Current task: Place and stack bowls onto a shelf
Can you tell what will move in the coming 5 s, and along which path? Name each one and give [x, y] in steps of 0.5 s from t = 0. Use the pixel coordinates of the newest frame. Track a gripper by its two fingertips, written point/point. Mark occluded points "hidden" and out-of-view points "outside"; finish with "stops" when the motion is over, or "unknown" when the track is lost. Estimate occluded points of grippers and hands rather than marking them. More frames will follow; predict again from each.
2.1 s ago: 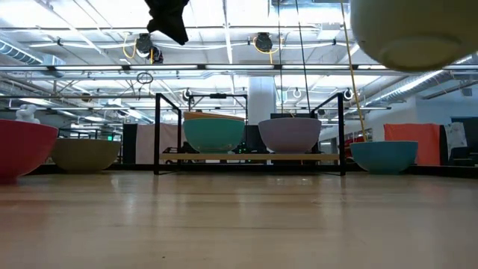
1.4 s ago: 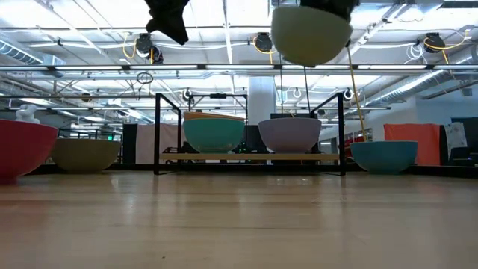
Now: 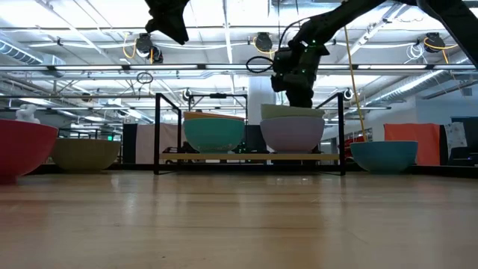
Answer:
right gripper: [301, 117]/[300, 120] [289, 100]/[288, 100] [277, 84]/[276, 81] [274, 96]/[274, 95] [271, 109]/[273, 109] [287, 101]/[288, 100] [335, 75]/[332, 72] [314, 124]/[312, 119] [302, 125]/[300, 120] [336, 111]/[334, 107] [371, 97]/[368, 93]

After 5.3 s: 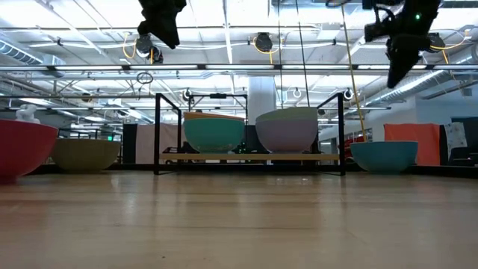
blue bowl: [384, 156] [384, 156] [384, 156] [384, 156] [384, 156] [380, 156] [379, 137] [362, 86] [315, 63] [287, 84] [284, 100]
right gripper: [391, 88]/[388, 85] [399, 110]/[396, 105] [397, 120]/[394, 118] [385, 133]/[382, 131] [385, 142]/[382, 140] [381, 147]/[380, 145] [382, 131]/[380, 128] [368, 81]/[366, 77] [326, 57]/[325, 53] [303, 77]/[302, 73] [299, 93]/[298, 90]

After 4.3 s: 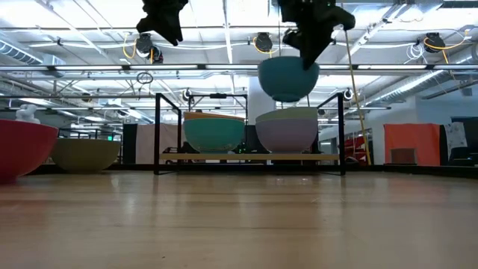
blue bowl: [288, 78] [285, 94] [284, 109] [288, 112] [288, 113] [289, 115] [289, 120] stops
left gripper: [176, 46]/[182, 40] [176, 46]/[182, 40] [176, 46]/[182, 40] [175, 46]/[181, 41] [173, 47]/[180, 41] [172, 47]/[178, 42] [155, 49]/[161, 46] [144, 41]/[152, 37] [132, 25]/[142, 20] [92, 44]/[105, 42] [51, 83]/[64, 86]
right gripper: [305, 70]/[304, 66] [300, 87]/[299, 83] [298, 101]/[297, 97] [297, 98]/[296, 94] [293, 90]/[291, 87] [291, 89]/[289, 86] [295, 86]/[293, 83] [307, 51]/[304, 48] [325, 20]/[322, 17] [333, 10]/[330, 7] [334, 8]/[331, 5]

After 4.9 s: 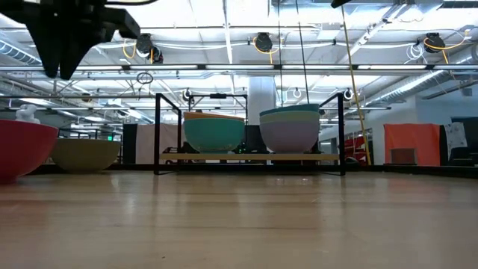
red bowl: [9, 149] [13, 148] [16, 146] [19, 147] [20, 150] [22, 150] [25, 149] [26, 149] [26, 149] [24, 149] [76, 106]
left gripper: [52, 77]/[65, 79] [48, 109]/[62, 111] [45, 142]/[58, 143] [43, 146]/[56, 147] [42, 133]/[54, 134] [55, 126]/[67, 126] [70, 120]/[83, 118] [80, 122]/[92, 118] [80, 133]/[89, 131] [75, 139]/[81, 137] [113, 93]/[118, 90]
right gripper: [334, 8]/[331, 5] [333, 8]/[330, 5] [333, 7]/[330, 4] [329, 10]/[326, 7] [324, 15]/[321, 12] stops

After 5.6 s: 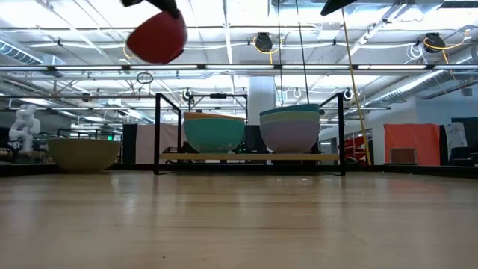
red bowl: [158, 38] [212, 51] [217, 85] [211, 102] [209, 109] [211, 111] stops
left gripper: [176, 18]/[178, 14] [222, 35]/[225, 31] [228, 71]/[231, 68] [222, 90]/[226, 87] [211, 81]/[215, 77] [198, 59]/[203, 55] [173, 28]/[179, 23] [153, 6]/[160, 0] outside outside outside

